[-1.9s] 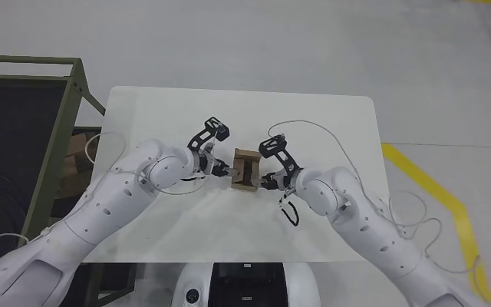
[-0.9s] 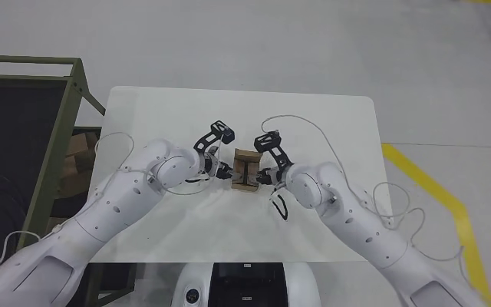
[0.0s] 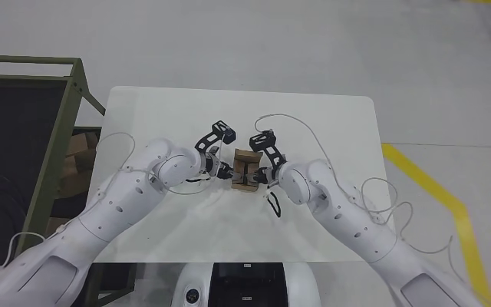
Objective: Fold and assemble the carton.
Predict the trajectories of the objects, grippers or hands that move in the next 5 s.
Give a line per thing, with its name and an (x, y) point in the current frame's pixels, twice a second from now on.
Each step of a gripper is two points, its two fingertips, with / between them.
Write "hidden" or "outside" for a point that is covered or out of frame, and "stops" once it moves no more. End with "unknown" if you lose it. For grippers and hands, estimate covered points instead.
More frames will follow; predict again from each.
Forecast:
robot's left gripper: (214, 152)/(242, 179) (215, 154)/(242, 179) (218, 155)/(240, 176) (221, 156)/(240, 175) (225, 158)/(239, 172) (227, 157)/(241, 171) (227, 155)/(242, 172) (225, 151)/(246, 175) (229, 156)/(250, 184) (221, 150)/(246, 180) (211, 144)/(238, 174)
robot's right gripper: (245, 178)/(282, 162) (245, 177)/(281, 162) (246, 177)/(277, 164) (249, 175)/(273, 166) (248, 177)/(272, 168) (247, 176)/(270, 169) (246, 176)/(266, 172) (246, 175)/(266, 171) (240, 167)/(260, 163) (234, 166)/(266, 161) (237, 164)/(268, 160)

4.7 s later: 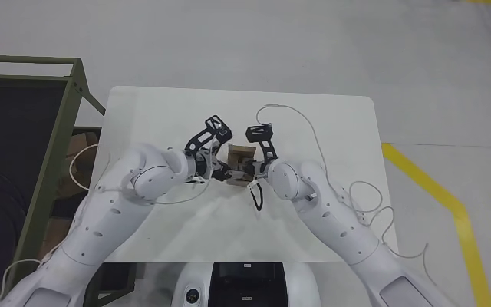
robot's left gripper: (218, 147)/(244, 177) (207, 141)/(234, 170) (191, 136)/(224, 159) (180, 129)/(213, 144) (174, 131)/(206, 143) stops
robot's right gripper: (235, 166)/(266, 161) (239, 163)/(269, 160) (235, 162)/(261, 157) (233, 164)/(253, 159) (232, 164)/(248, 160) (234, 167)/(249, 163) (232, 169)/(246, 165) (232, 169)/(244, 165) (233, 168)/(243, 165) (229, 169)/(240, 167) (226, 167)/(239, 164)

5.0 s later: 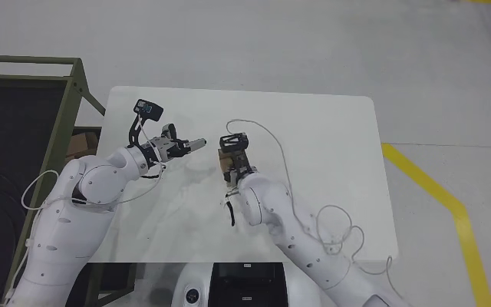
small brown cardboard carton: (235, 166) (236, 165) (236, 165) (236, 164) (239, 163) (245, 162) stops
robot's left gripper: (175, 131)/(206, 143) (175, 131)/(206, 143) (175, 131)/(206, 143) (175, 131)/(206, 143) (175, 131)/(206, 143) (175, 131)/(206, 143) (175, 131)/(206, 143) (175, 132)/(207, 144) (192, 137)/(221, 151) (193, 134)/(223, 144) (207, 124)/(239, 133)
robot's right gripper: (226, 167)/(239, 164) (243, 158)/(258, 155) (240, 165)/(253, 160) (242, 164)/(250, 161) (248, 162)/(249, 162) (256, 163)/(256, 163) (249, 166)/(263, 165) (248, 161)/(272, 159) (246, 169)/(286, 159) stops

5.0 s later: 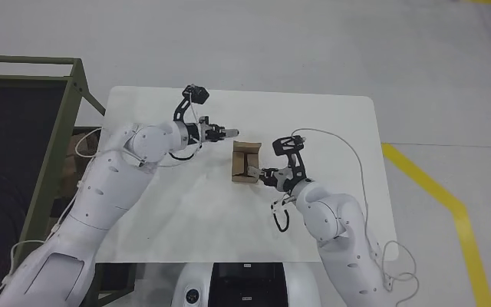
robot's left gripper: (207, 124)/(239, 133) (211, 127)/(243, 141) (212, 131)/(243, 148) (214, 136)/(244, 157) (214, 138)/(244, 159) stops
robot's right gripper: (247, 169)/(287, 160) (247, 170)/(287, 162) (249, 167)/(289, 159) (249, 171)/(289, 160) (248, 172)/(290, 159) (245, 175)/(288, 158) (242, 176)/(283, 153) (241, 183)/(275, 149) (242, 183)/(274, 149) (243, 180)/(270, 150) (244, 177)/(268, 151)

